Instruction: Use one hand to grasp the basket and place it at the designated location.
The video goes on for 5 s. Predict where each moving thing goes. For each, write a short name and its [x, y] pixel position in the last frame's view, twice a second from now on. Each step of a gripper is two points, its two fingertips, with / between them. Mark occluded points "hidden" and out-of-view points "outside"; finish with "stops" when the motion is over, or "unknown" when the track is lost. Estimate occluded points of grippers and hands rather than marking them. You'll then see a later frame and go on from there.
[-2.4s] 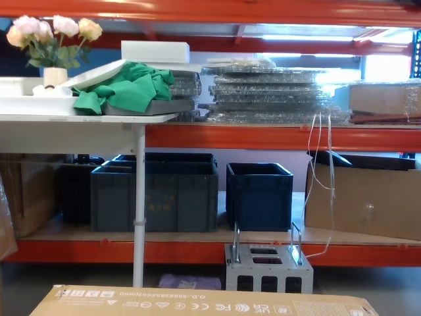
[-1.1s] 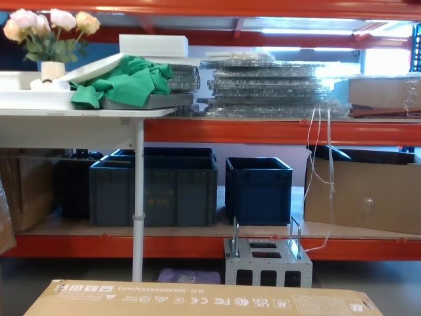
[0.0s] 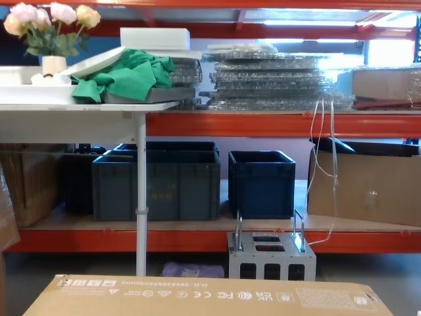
clear plastic basket with brown handle: hidden hidden hidden hidden hidden [413, 230] [411, 232] [405, 233] [396, 233] [385, 233] [370, 237]

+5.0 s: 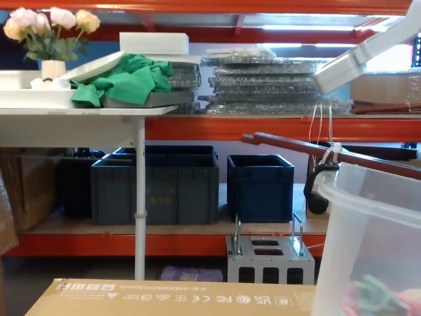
clear plastic basket with brown handle: [370, 237] [366, 244] [361, 252] [355, 258] [339, 260] [331, 262] [326, 268] [320, 273] [310, 291] [307, 298] [308, 300]
black two-finger gripper: outside [419, 240]/[420, 244] [416, 247]/[419, 251] [405, 258]/[409, 262] [371, 263]/[375, 268] [359, 266]/[362, 270] [355, 275]/[358, 279] [349, 283]/[353, 288] [334, 315]/[337, 315] [332, 315]/[335, 315] [335, 315]/[339, 315]

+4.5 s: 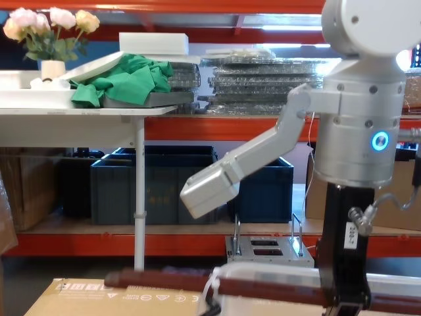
black two-finger gripper: [332, 315]/[335, 315] [335, 315]/[339, 315] [338, 315]/[346, 315] [339, 315]/[358, 315] [340, 311]/[365, 315] [353, 280]/[373, 315] [362, 259]/[377, 300] [376, 219]/[394, 258] [388, 196]/[407, 230] [395, 187]/[412, 218] [395, 185]/[411, 216]

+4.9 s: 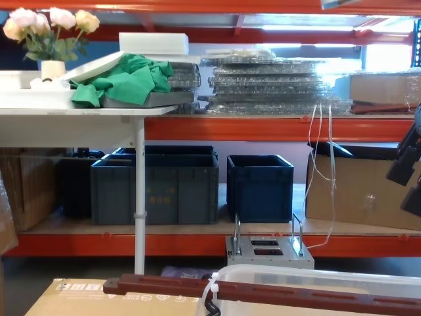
black two-finger gripper: [397, 182]/[412, 212] [388, 198]/[408, 234] [379, 213]/[403, 256] [375, 235]/[402, 277] [372, 258]/[402, 299] [368, 278]/[402, 315] [366, 283]/[400, 315] [360, 289]/[393, 315] [352, 295]/[383, 315] [344, 302]/[373, 315] [356, 313]/[377, 315]

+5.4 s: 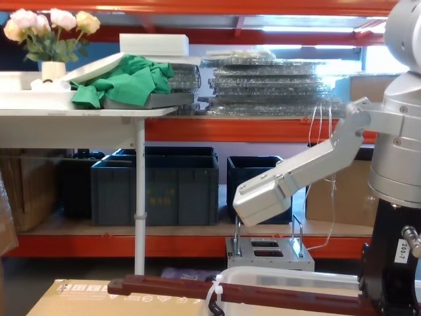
clear plastic basket with brown handle: [312, 300] [314, 301] [314, 300] [312, 297] [308, 284] [310, 269] [320, 249] [335, 237] [372, 221] [391, 221] hidden
black two-finger gripper: [367, 315]/[381, 315] [375, 315]/[380, 315] [379, 315]/[384, 315] [374, 315]/[378, 315] [370, 306]/[373, 309] [370, 283]/[373, 288] [380, 249]/[383, 253] [406, 217]/[409, 221] outside outside outside

